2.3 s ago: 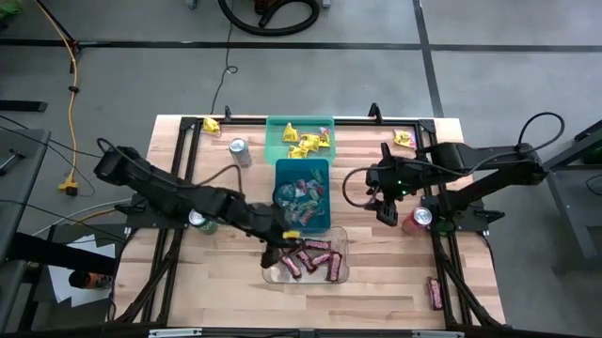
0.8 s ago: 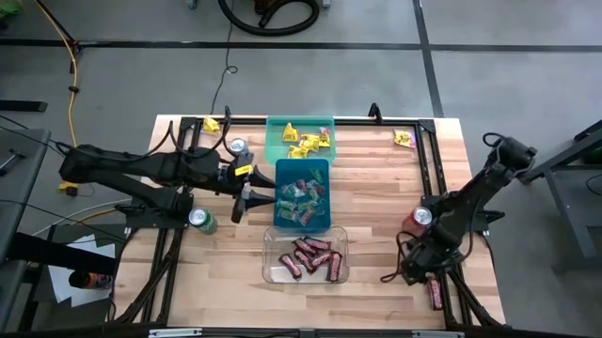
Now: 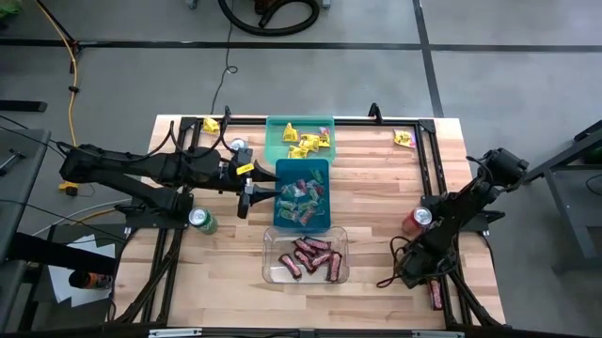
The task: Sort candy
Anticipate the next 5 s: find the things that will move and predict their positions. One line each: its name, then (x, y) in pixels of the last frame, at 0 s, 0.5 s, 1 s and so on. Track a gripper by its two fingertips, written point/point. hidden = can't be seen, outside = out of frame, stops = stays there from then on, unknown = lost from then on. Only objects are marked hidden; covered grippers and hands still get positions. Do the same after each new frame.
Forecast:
pink wrapped candy bar: (435, 293) (434, 298) (400, 315) (325, 232) (315, 200) (323, 182) (323, 219) (323, 248) (324, 251) (316, 250) (316, 250)
robot's left gripper: (281, 180)/(281, 192) (281, 179)/(281, 191) (280, 176)/(280, 188) (280, 173)/(281, 184) (281, 170)/(281, 182) stops
robot's right gripper: (428, 284)/(439, 278) (429, 284)/(430, 284) (387, 295)/(387, 295) (318, 227)/(318, 227) (311, 180)/(311, 180) (334, 175)/(334, 175) (326, 188)/(326, 188) (319, 240)/(319, 240) (318, 244)/(318, 239) (313, 236)/(314, 220) (342, 170)/(352, 157)

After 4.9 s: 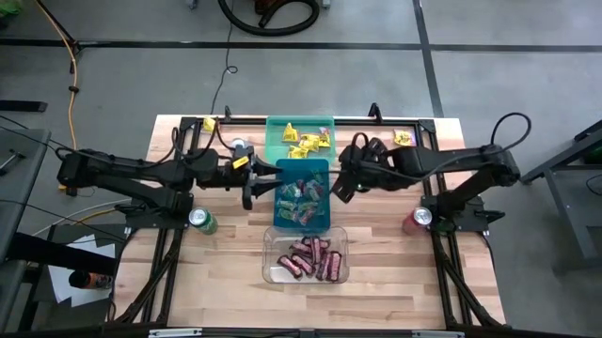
yellow candy packet: (404, 138) hidden hidden (404, 140) (404, 140) (405, 144) (358, 123) (324, 146) (316, 159) (313, 164) (310, 154)
robot's left gripper: (283, 171)/(283, 181) (281, 161)/(283, 170) (278, 149)/(282, 157) (278, 154)/(280, 162) (277, 154)/(280, 161) (276, 152)/(279, 158) (275, 147)/(279, 154) (281, 151)/(281, 158) (278, 165)/(275, 175) (278, 158)/(277, 167) (276, 149)/(277, 157)
robot's right gripper: (337, 173)/(347, 160) (348, 162)/(357, 150) (372, 136)/(385, 129) (392, 140)/(405, 136) (394, 140)/(405, 138) (398, 147)/(399, 146) (358, 130)/(358, 130) (329, 158)/(329, 158) (320, 166)/(320, 166) (318, 163)/(318, 163) (310, 136)/(311, 135)

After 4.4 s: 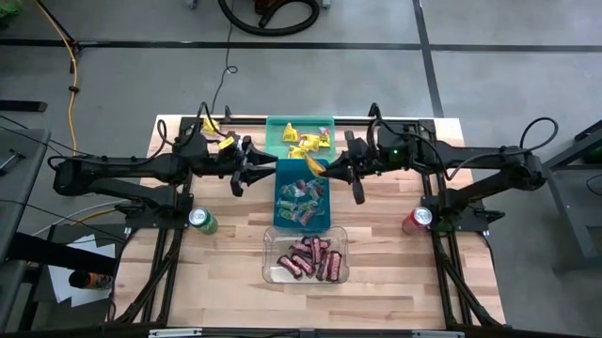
yellow candy packet: (314, 166) (310, 156) (307, 146) (317, 151) stops
robot's left gripper: (278, 160)/(277, 170) (276, 149)/(277, 157) (277, 150)/(277, 158) (277, 150)/(278, 159) (277, 151)/(278, 159) (245, 108)/(255, 113) (213, 98)/(224, 98) (213, 120)/(223, 120) (210, 127)/(220, 128) (211, 129)/(216, 130) (219, 125)/(219, 125)
robot's right gripper: (320, 173)/(320, 173) (310, 134)/(310, 134) (307, 138)/(315, 134) (309, 145)/(310, 135) (312, 176)/(311, 162) (311, 168)/(312, 156) (313, 171)/(315, 161) stops

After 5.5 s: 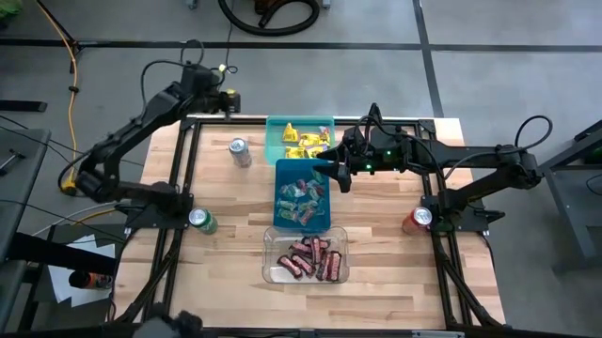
yellow candy packet: (230, 93) (273, 99) (278, 113) (283, 128) (282, 146) (279, 151) stops
robot's left gripper: (232, 102)/(232, 102) (269, 106)/(269, 106) (280, 137)/(280, 137) (280, 134)/(280, 134) (282, 134)/(283, 136) (277, 130)/(282, 133) (275, 131)/(276, 137) (255, 152)/(253, 156) (235, 164)/(235, 164) (223, 169)/(223, 169) (213, 175)/(213, 175)
robot's right gripper: (313, 167)/(317, 157) (313, 168)/(316, 156) (319, 166)/(320, 154) (319, 162)/(321, 150) (319, 162)/(321, 150) (318, 161)/(321, 149) (319, 157)/(322, 145) (318, 152)/(321, 140) (318, 150)/(320, 138) (318, 154)/(319, 142) (321, 152)/(321, 144)

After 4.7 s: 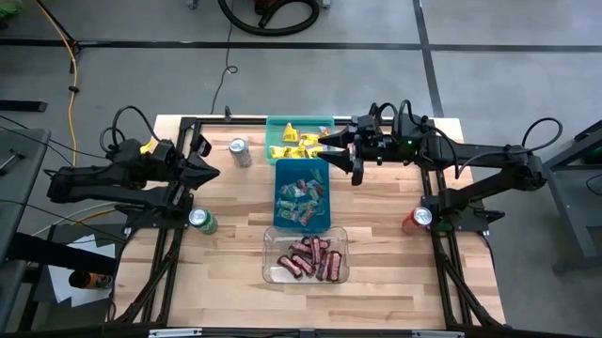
robot's left gripper: (221, 173)/(221, 173) (208, 175)/(208, 175) (215, 174)/(215, 174) (222, 177)/(222, 177) (232, 188)/(232, 188) (238, 194)/(238, 194) stops
robot's right gripper: (318, 154)/(319, 142) (331, 153)/(331, 149) (357, 160)/(357, 160) (358, 170)/(358, 170) (359, 171)/(359, 171) (364, 177)/(364, 177) (381, 175)/(381, 175) (368, 192)/(368, 192) (380, 194)/(380, 194) (376, 202)/(376, 202) (376, 202)/(376, 202)

